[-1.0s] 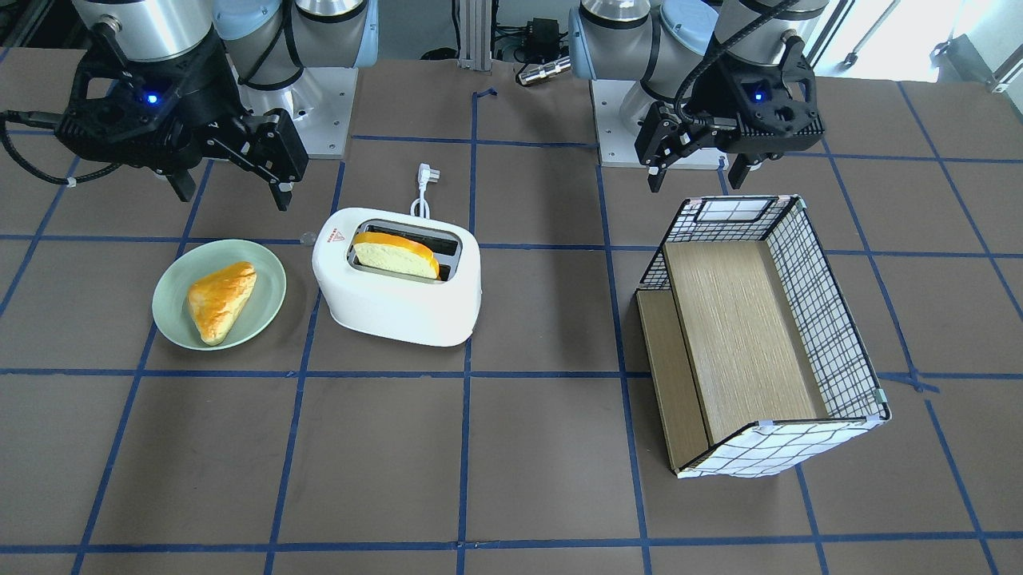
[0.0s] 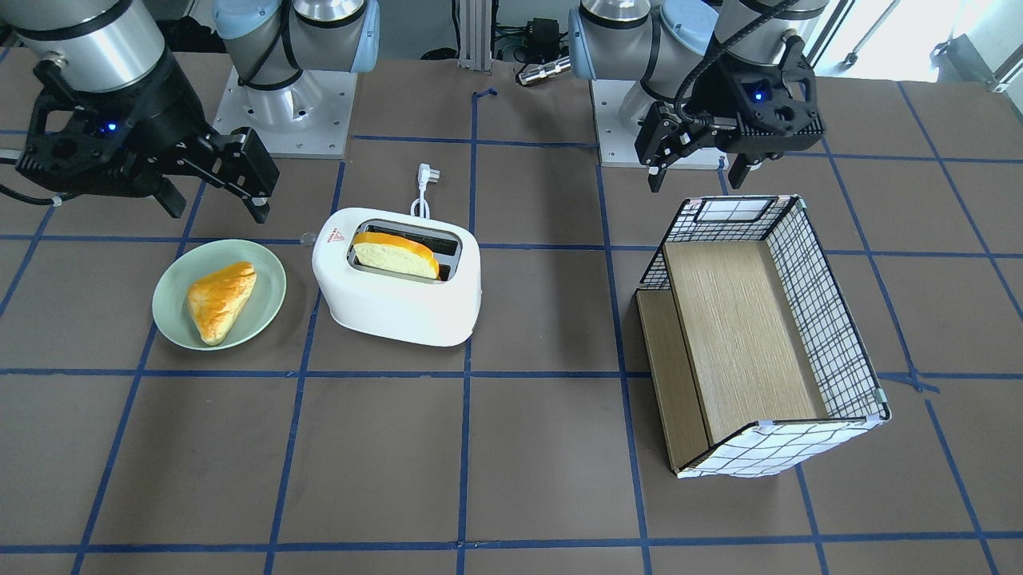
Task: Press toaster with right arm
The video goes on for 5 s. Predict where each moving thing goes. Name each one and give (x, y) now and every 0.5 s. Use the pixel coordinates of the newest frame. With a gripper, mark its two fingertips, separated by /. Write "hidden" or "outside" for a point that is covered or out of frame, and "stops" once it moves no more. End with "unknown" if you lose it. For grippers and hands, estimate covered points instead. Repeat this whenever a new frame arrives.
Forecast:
robot's right gripper: (252, 219)/(180, 217) (222, 201)/(209, 205) (257, 200)/(257, 200) (284, 208)/(284, 208) (300, 218)/(300, 218) (307, 228)/(307, 229) (311, 231)/(310, 231) (313, 236)/(313, 237) (318, 242)/(318, 242) stops

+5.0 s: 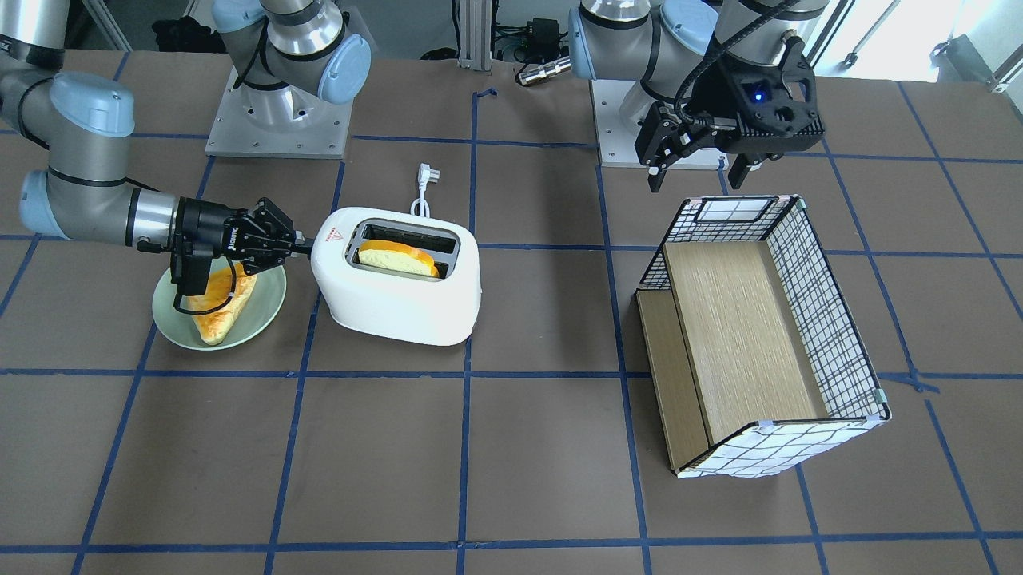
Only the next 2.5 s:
robot's right gripper: (320, 248)/(320, 248) (315, 247)/(314, 247) (281, 244)/(280, 244) (197, 236)/(196, 236) (180, 211)/(171, 211) (234, 224)/(196, 220)

